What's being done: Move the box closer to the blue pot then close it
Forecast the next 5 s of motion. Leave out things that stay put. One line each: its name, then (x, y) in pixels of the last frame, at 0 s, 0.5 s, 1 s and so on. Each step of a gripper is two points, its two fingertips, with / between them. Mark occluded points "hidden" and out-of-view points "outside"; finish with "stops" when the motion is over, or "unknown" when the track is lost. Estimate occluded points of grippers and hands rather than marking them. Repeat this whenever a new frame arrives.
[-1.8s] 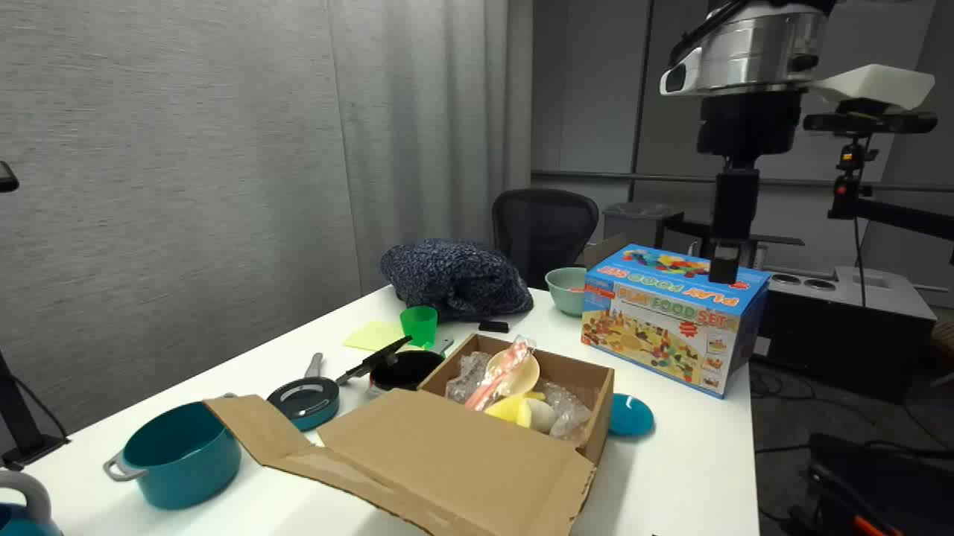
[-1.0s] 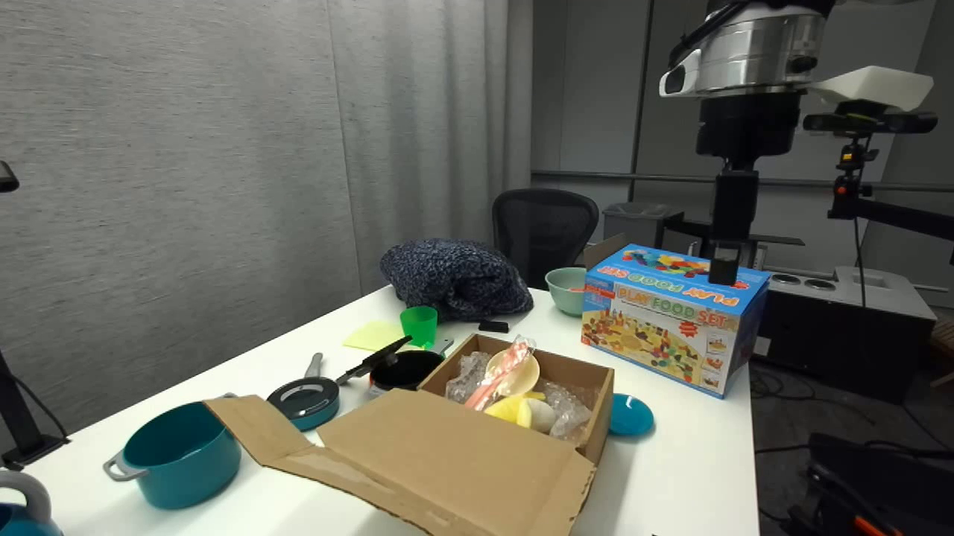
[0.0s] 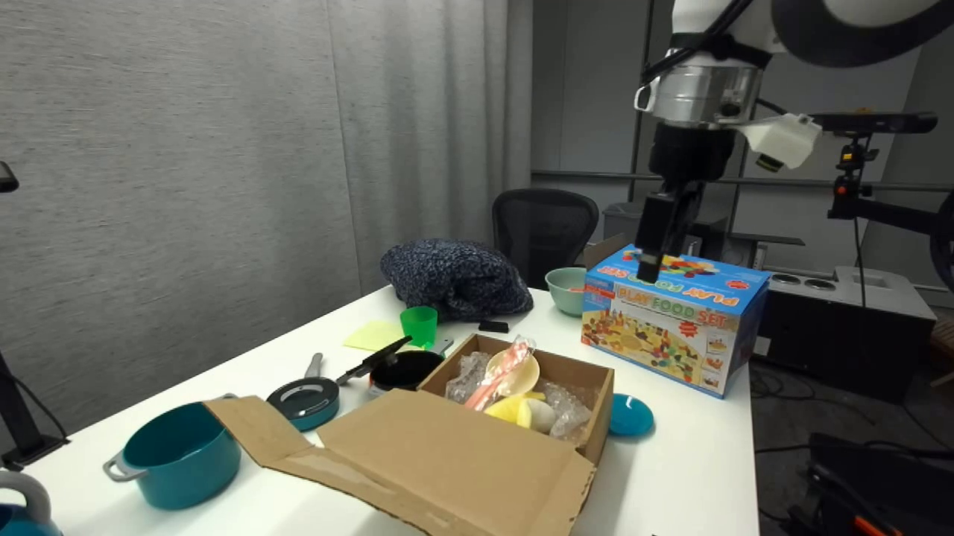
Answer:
brown cardboard box: (462, 436) (462, 436) (462, 436) (462, 436) (462, 436) (462, 436) (443, 457) (463, 460) (460, 463) (450, 466) (444, 467)
gripper: (672, 253)/(649, 277) (645, 275)/(614, 301) (640, 279)/(609, 306) (636, 288)/(608, 318) (609, 311)/(579, 339) (588, 330)/(554, 350) (547, 358)/(531, 363) (511, 364)/(511, 364) (523, 356)/(522, 356) (549, 338)/(549, 338) (549, 384)/(549, 384)

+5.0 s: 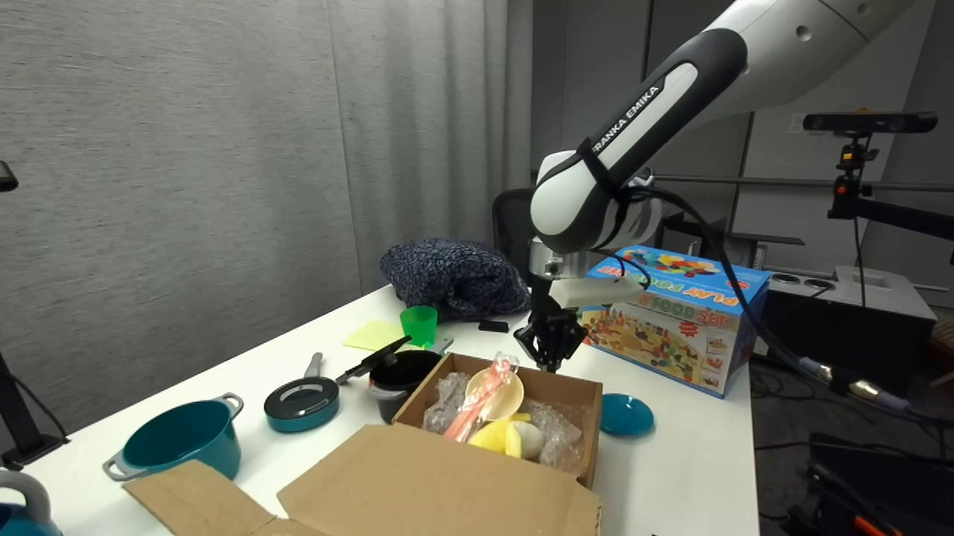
brown cardboard box: (444, 467) (469, 469) (495, 471) (525, 476) (522, 480) (498, 485) (474, 490) (434, 505) (420, 508) stops
gripper: (549, 384)/(549, 384) (514, 406)/(514, 406) (474, 403)/(474, 403) (486, 353)/(486, 353) (548, 342)/(547, 342) (542, 381)/(542, 381) (507, 414)/(507, 414) (459, 441)/(459, 441) (429, 439)/(429, 439) (497, 411)/(496, 411) (519, 428)/(519, 428)

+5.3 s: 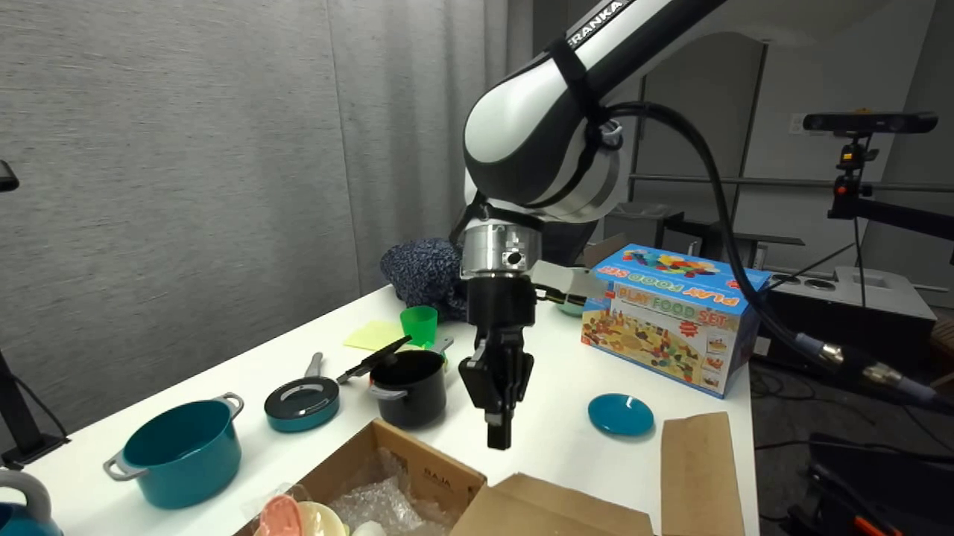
brown cardboard box: (420, 508) (420, 508) (420, 508) (420, 508) (420, 508) (415, 505) (389, 491) (370, 480) (357, 470) stops
gripper: (502, 446)/(502, 447) (471, 430)/(470, 430) (408, 401)/(407, 401) (408, 400)/(408, 400) (397, 415)/(396, 415) (359, 457)/(358, 457) (347, 436)/(347, 436) (335, 405)/(334, 405) (307, 396)/(306, 396) (261, 375)/(260, 376) (297, 391)/(297, 391)

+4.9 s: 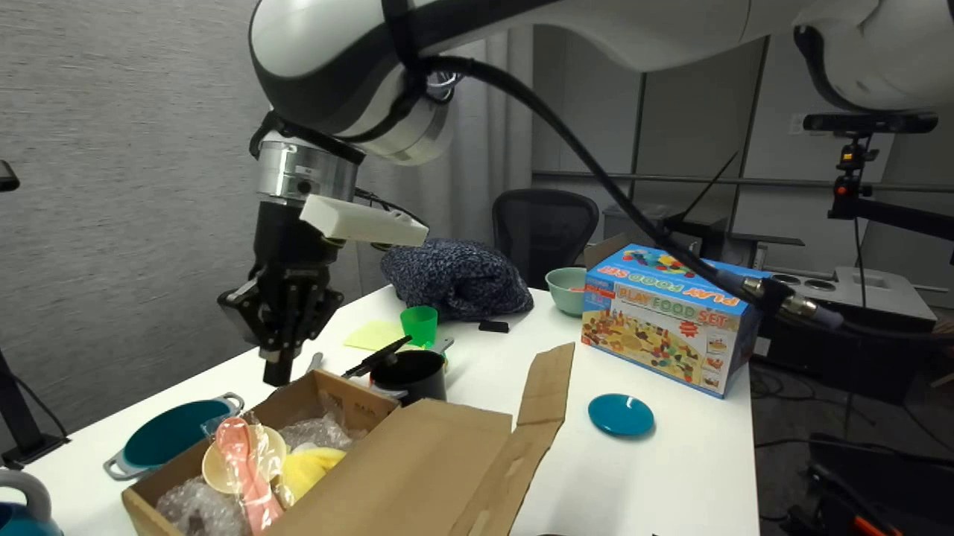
gripper: (279, 380)/(279, 381) (368, 414)/(368, 414) (421, 436)/(421, 436) (435, 447)/(435, 448) (472, 461)/(472, 461) (482, 435)/(481, 435) (487, 435)/(487, 435) (488, 420)/(488, 421) (532, 499)/(532, 500) (559, 534)/(558, 535) (527, 493)/(527, 494)

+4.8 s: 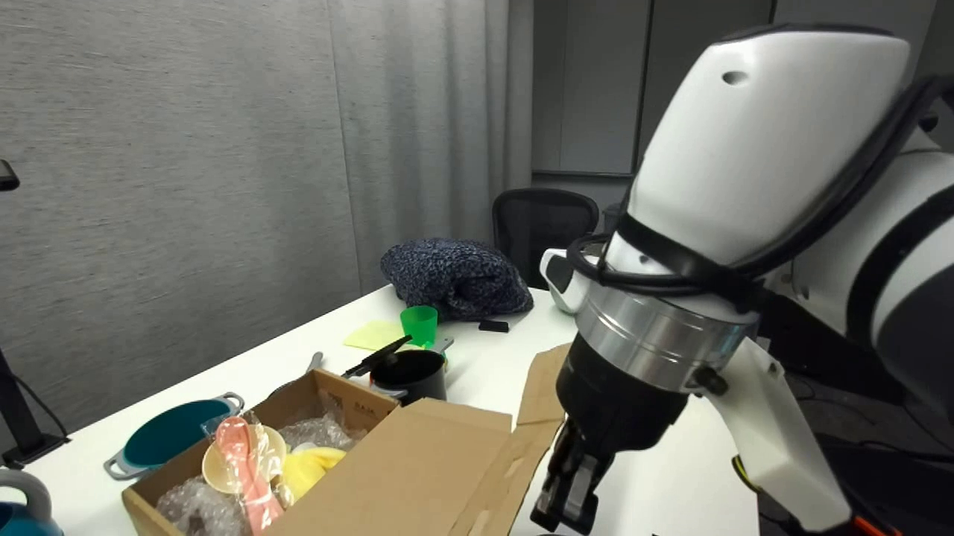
brown cardboard box: (355, 469) (336, 462) (317, 456) (308, 453) (322, 460) (335, 466) (328, 462) (303, 450) (278, 438) (275, 442) (287, 458)
gripper: (542, 520)/(542, 520) (511, 434)/(511, 434) (481, 366)/(480, 367) (463, 325)/(462, 326) (491, 465)/(490, 466) outside (511, 534)/(511, 535) (480, 471)/(480, 472) (426, 412)/(425, 413) (385, 337)/(384, 337) (373, 309)/(372, 309)

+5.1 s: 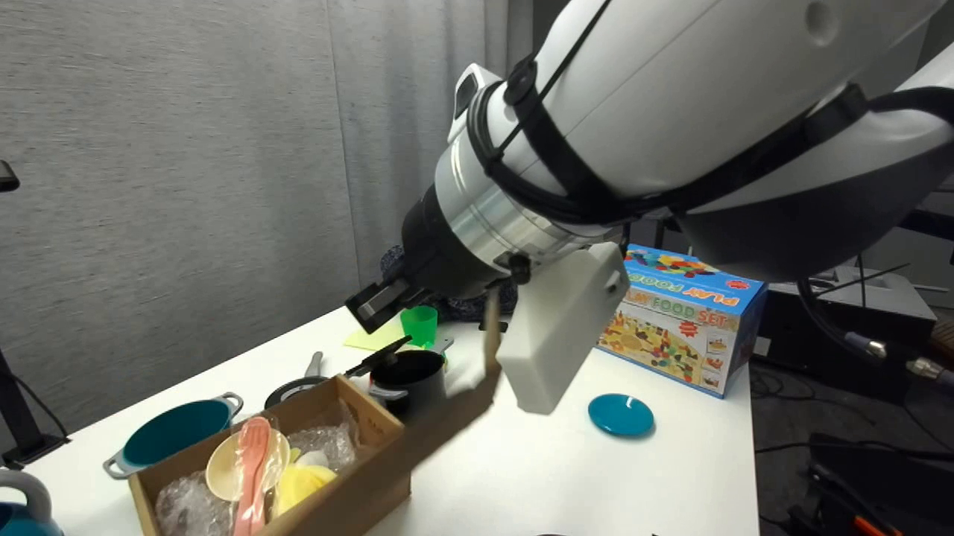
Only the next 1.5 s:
brown cardboard box: (291, 462) (335, 479) stops
gripper: (373, 309)/(372, 310) (388, 359)/(387, 360) outside outside

